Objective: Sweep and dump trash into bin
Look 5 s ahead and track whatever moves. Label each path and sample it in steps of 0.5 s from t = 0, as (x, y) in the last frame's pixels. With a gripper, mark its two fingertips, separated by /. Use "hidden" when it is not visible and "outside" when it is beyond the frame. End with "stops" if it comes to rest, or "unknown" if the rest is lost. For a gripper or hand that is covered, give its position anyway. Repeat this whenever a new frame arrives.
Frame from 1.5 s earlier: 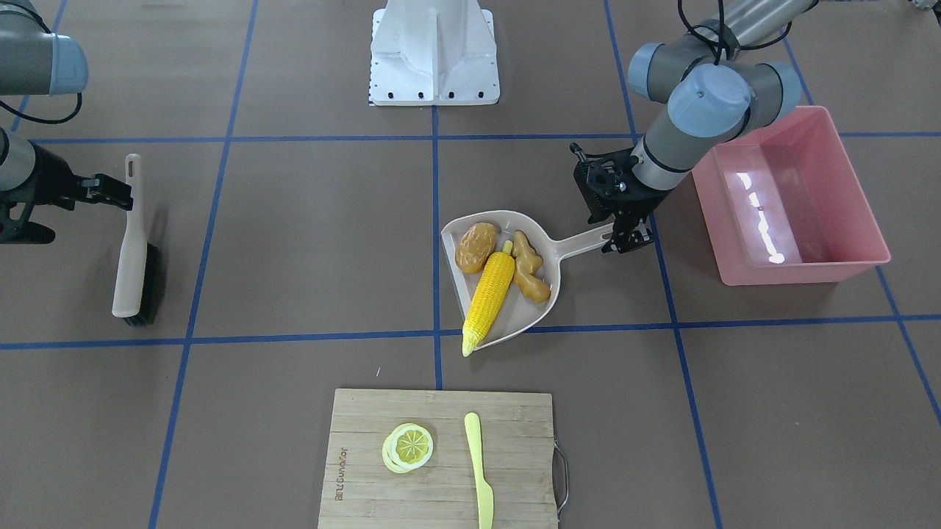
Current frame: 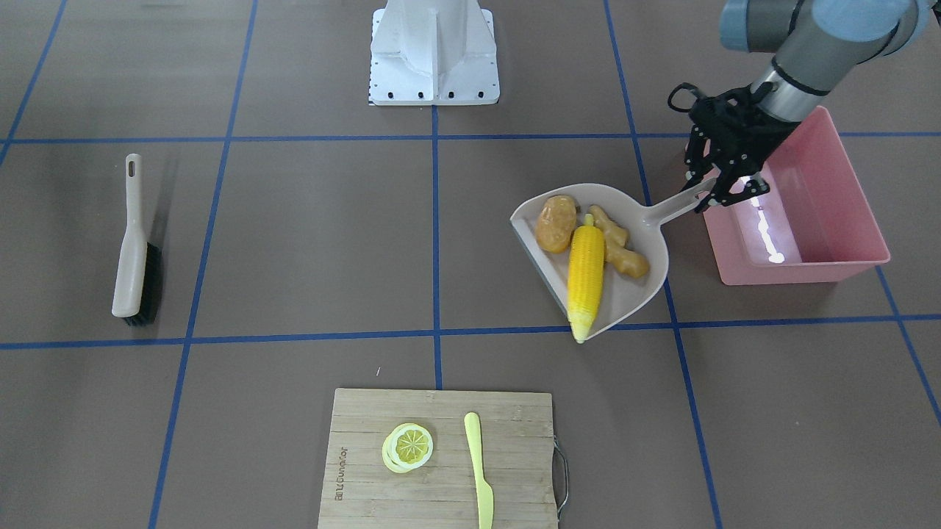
beige dustpan: (600, 253) (753, 202) (823, 160) (849, 124) (874, 87) (865, 88) (850, 93) (750, 121) (658, 147) (608, 167) (559, 186)
yellow corn cob: (585, 278) (755, 228) (812, 198) (809, 181) (806, 163) (776, 173) (747, 185) stops
brown potato: (556, 223) (703, 180) (756, 160) (758, 152) (760, 144) (751, 185) (741, 225) stops
tan ginger root: (617, 245) (765, 188) (822, 152) (832, 129) (842, 106) (797, 137) (751, 169) stops
robot's left gripper: (695, 213)/(683, 198) (846, 142)/(828, 130) (908, 65)/(889, 56) outside/(924, 14) outside outside outside (886, 88)/(872, 74) (753, 143)/(746, 129) (655, 188)/(652, 173) (611, 198)/(609, 183)

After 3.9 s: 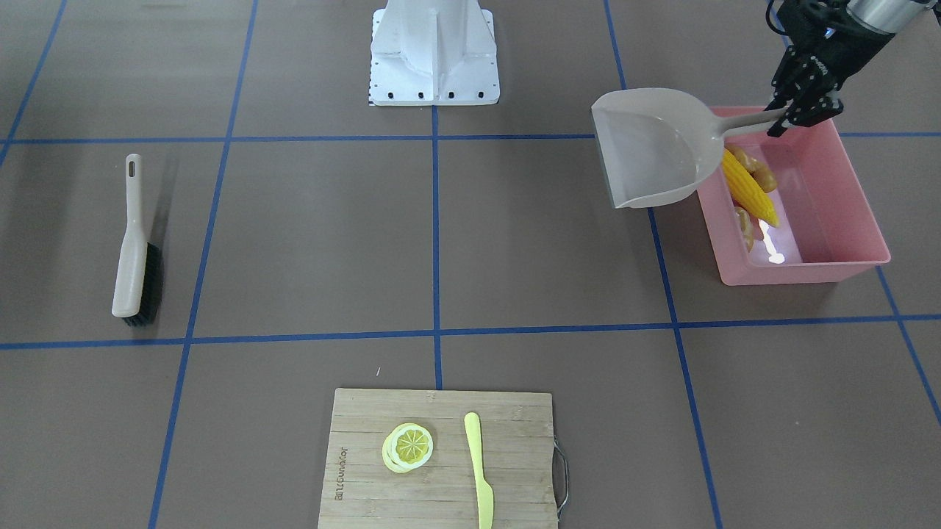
beige dustpan: (666, 144) (617, 163) (567, 183) (519, 201) stops
robot's left gripper: (770, 135)/(763, 121) (667, 185)/(664, 170) (615, 197)/(613, 181) (603, 205)/(601, 190) (603, 209)/(600, 188) (633, 207)/(623, 163) (814, 203)/(775, 162) outside/(912, 135) outside outside outside

